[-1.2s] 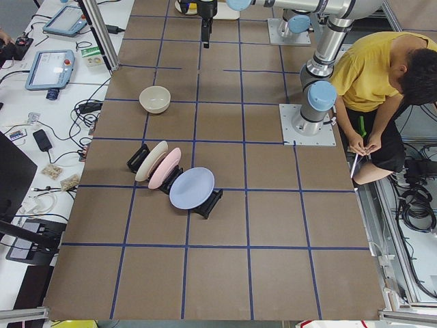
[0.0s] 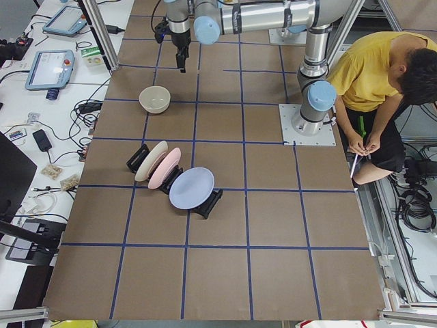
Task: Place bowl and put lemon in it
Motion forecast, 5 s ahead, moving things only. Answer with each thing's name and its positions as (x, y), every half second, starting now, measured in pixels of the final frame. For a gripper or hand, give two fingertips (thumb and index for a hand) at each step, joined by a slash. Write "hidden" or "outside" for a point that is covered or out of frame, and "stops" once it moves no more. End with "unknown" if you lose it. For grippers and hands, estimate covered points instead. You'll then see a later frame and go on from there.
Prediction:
cream bowl: (155, 99) (155, 99) (155, 99) (155, 99) (158, 99) (165, 88) (174, 78) (184, 71) (194, 64) stops
yellow lemon: hidden (192, 3) (192, 3) (192, 3) (192, 3) (192, 3) (192, 3) (192, 2) (192, 1) (193, 6) (195, 12)
right gripper: (183, 72)/(182, 68) (158, 105)/(159, 99) (156, 111)/(157, 105) (156, 114)/(156, 109) (155, 112)/(156, 109) (161, 101)/(162, 98) (170, 91)/(171, 88) (181, 83)/(182, 80) (192, 75)/(193, 73) stops
left gripper: outside outside outside outside (190, 4)/(190, 0) (190, 5)/(190, 1) (190, 5)/(190, 1) (190, 4)/(190, 1) (190, 3)/(190, 0) (190, 8)/(191, 5) (190, 14)/(192, 10)
hand on the right: (367, 148)/(366, 153) (367, 148)/(367, 153) (367, 148)/(367, 153) (367, 148)/(367, 153) (368, 148)/(368, 153) (368, 148)/(368, 153) (368, 148)/(368, 153) (368, 148)/(368, 153) (368, 148)/(368, 153) (377, 159)/(374, 164) (388, 172)/(380, 176)

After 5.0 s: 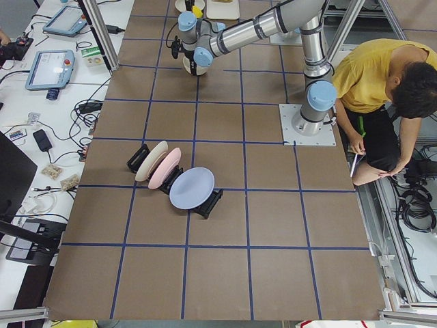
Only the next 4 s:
yellow lemon: (195, 12) (194, 28) (194, 44) (196, 55) (198, 60) (198, 62) stops
right gripper: (194, 75)/(194, 70) (198, 69)/(198, 64) (201, 63)/(201, 59) (205, 58)/(205, 53) (207, 55)/(207, 50) stops
left gripper: (190, 14)/(192, 10) (190, 30)/(192, 26) (190, 47)/(191, 42) (192, 58)/(193, 54) (193, 62)/(194, 57) (192, 62)/(193, 57) (192, 61)/(192, 55) (188, 38)/(189, 33) (186, 19)/(186, 15)
hand on the right: (388, 172)/(380, 176) (386, 173)/(380, 177) (385, 174)/(379, 178) (383, 176)/(377, 180) (382, 172)/(376, 176) (382, 160)/(378, 165) (381, 148)/(379, 154) (374, 150)/(371, 156) (368, 151)/(365, 156)

